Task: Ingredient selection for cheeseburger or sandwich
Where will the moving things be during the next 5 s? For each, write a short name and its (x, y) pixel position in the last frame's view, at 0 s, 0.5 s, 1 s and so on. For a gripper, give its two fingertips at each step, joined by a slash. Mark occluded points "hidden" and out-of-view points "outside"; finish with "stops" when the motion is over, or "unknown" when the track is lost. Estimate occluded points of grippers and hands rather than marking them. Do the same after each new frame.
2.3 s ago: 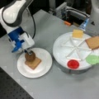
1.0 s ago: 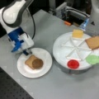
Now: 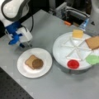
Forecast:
gripper: (24, 48)/(31, 47) (30, 37)/(38, 38) (45, 31)/(54, 36) (59, 28)/(70, 33) (66, 33)/(78, 38) (68, 39)/(79, 44) (69, 40)/(81, 45) (69, 40)/(81, 46) (69, 42)/(81, 48) (70, 42)/(81, 49) (70, 42)/(81, 49)

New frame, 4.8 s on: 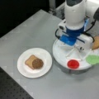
bread slice: (94, 43) (94, 43) (94, 43) (94, 43) (94, 43) (94, 42) hidden hidden hidden hidden (78, 33)
green lettuce leaf: (93, 60) (93, 60) (93, 60) (93, 60) (93, 60) (94, 59) (95, 51) (95, 45) (95, 43) stops
red tomato slice: (73, 64) (73, 64) (73, 64) (73, 64) (73, 64) (74, 64) (83, 62) (92, 60) (93, 58) stops
gripper: (70, 42)/(81, 49) (70, 43)/(81, 49) (71, 44)/(82, 50) (71, 44)/(82, 50) (71, 44)/(81, 51) (70, 45)/(82, 51) (68, 46)/(81, 48) (66, 48)/(80, 46) (67, 48)/(80, 45) (65, 38)/(80, 36) (65, 26)/(79, 28)

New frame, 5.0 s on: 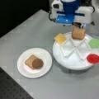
gripper: (65, 26)/(79, 28) (58, 22)/(69, 26) (54, 24)/(62, 27) (53, 28)/(60, 28) (54, 31)/(61, 30) (55, 33)/(61, 31) (55, 33)/(61, 32) (56, 35)/(61, 33) (57, 36)/(62, 34) (57, 37)/(63, 35) (57, 37)/(63, 35)

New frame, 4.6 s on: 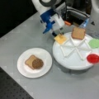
yellow cheese slice: (60, 39) (61, 39) (61, 39) (61, 39) (61, 39) (60, 39) (59, 38) (57, 38) (48, 39) (40, 45) (34, 55)
gripper: (57, 37)/(63, 35) (58, 37)/(63, 35) (59, 38)/(64, 36) (60, 37)/(61, 36) (61, 36)/(61, 36) (60, 36)/(61, 36) (59, 35)/(60, 35) (57, 34)/(58, 34) (49, 36)/(49, 36) (40, 42)/(40, 42) (34, 54)/(35, 54)

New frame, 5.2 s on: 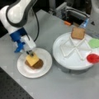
yellow cheese slice: (32, 59) (32, 60) (32, 60) (33, 60) (33, 60) (35, 64) (38, 67) stops
gripper: (32, 57)/(32, 57) (32, 58)/(32, 58) (32, 58)/(33, 58) (32, 57)/(33, 57) (33, 57)/(33, 57) (32, 57)/(33, 57) (30, 57)/(35, 57) (29, 55)/(35, 55) (31, 46)/(36, 46) (37, 36)/(42, 38) (49, 34)/(57, 38)

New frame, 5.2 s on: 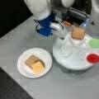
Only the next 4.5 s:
gripper: (53, 35)/(62, 39) (61, 35)/(72, 39) (66, 38)/(78, 42) (67, 39)/(79, 44) (72, 41)/(83, 47) (71, 42)/(83, 47) (71, 43)/(83, 48) (71, 44)/(83, 50) (71, 45)/(82, 50) (70, 45)/(82, 51)

